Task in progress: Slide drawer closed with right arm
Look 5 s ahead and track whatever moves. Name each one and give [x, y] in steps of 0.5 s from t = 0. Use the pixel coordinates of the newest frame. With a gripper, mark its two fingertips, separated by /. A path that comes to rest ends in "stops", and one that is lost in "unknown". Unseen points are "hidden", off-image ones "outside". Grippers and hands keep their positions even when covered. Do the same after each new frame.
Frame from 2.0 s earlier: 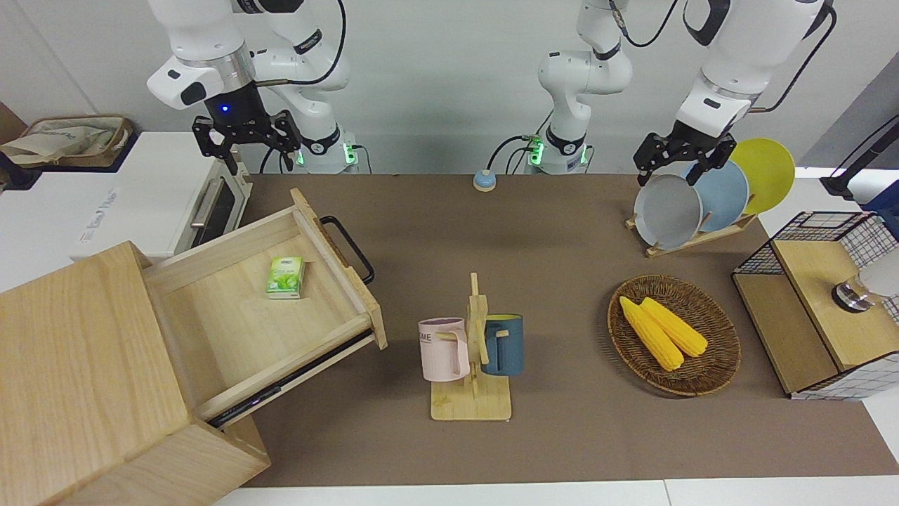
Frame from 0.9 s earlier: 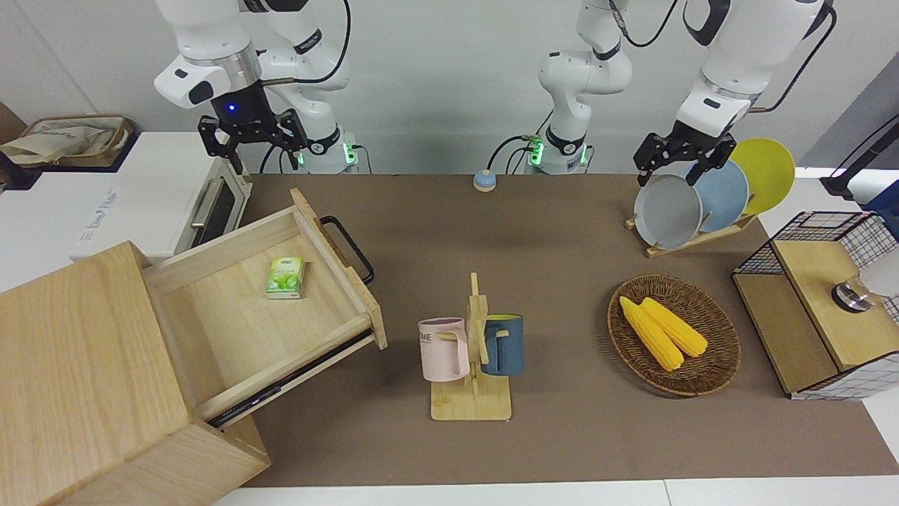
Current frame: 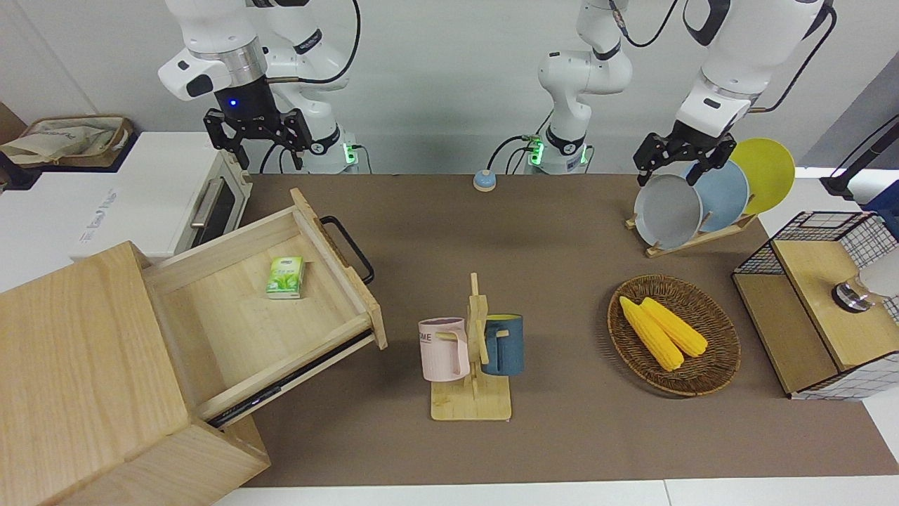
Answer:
robot's right gripper: [249, 167]/[298, 167] [275, 171]/[294, 172] [325, 159]/[326, 160] [364, 163]/[365, 164] [398, 180]/[399, 180] [411, 194]/[411, 194] [413, 212]/[413, 212] [411, 222]/[411, 222] [392, 238]/[392, 238] [385, 249]/[386, 249] [375, 261]/[376, 261]

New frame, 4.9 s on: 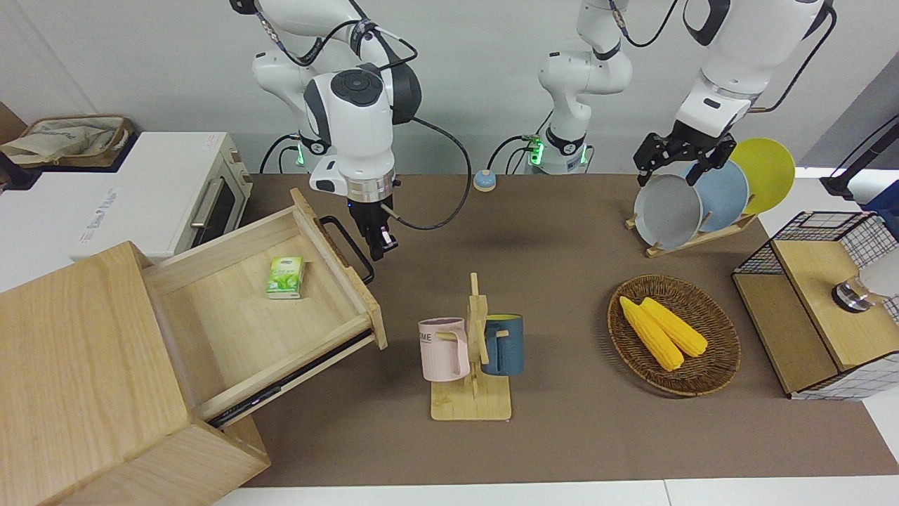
wooden drawer with black handle: [260, 308] [259, 308] [247, 315] [221, 328] [195, 341] [170, 354] [145, 366] [119, 379] [101, 388] stops
small green box: [285, 277] [284, 277] [272, 284] [246, 296] [219, 309] [194, 320] hidden hidden hidden hidden hidden
robot's right gripper: [378, 258]/[378, 258] [369, 267]/[369, 267] [359, 274]/[359, 274] [343, 287]/[343, 287] [317, 296]/[318, 296] [286, 303]/[286, 304] [263, 312]/[263, 312] [237, 321]/[237, 321] [225, 328]/[225, 329] stops

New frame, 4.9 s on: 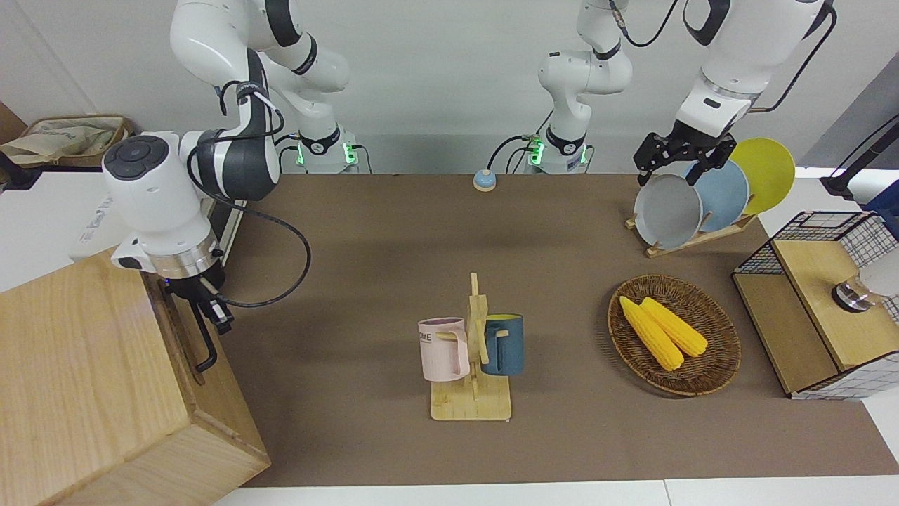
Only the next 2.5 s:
robot's right gripper: [225, 331]/[226, 331] [257, 313]/[257, 313] [282, 273]/[286, 274] [268, 239]/[298, 243] [258, 203]/[307, 207] [239, 172]/[289, 174]

